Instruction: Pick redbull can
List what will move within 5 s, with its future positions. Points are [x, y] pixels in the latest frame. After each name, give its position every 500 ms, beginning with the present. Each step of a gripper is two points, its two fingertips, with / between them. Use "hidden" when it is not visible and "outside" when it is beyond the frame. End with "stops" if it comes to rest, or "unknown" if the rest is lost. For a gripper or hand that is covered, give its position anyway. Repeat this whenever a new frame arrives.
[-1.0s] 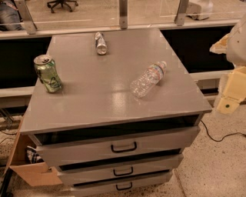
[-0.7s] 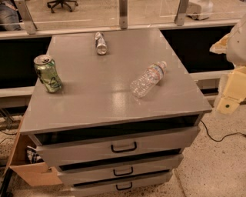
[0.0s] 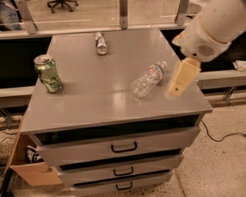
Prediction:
silver Red Bull can: [101, 43] [101, 43] [101, 43] [101, 43] [101, 43] [101, 43] [101, 43] [101, 43] [101, 43] [98, 39] [96, 35]
robot gripper: [171, 98]/[168, 92] [142, 84]/[140, 78] [128, 74]/[126, 69] [112, 68]/[111, 63] [91, 56]/[89, 52] [81, 50]/[80, 46] [76, 48]/[77, 45] [79, 51]/[80, 48] [86, 54]/[88, 48] [91, 50]/[93, 43] [95, 46]/[99, 38]

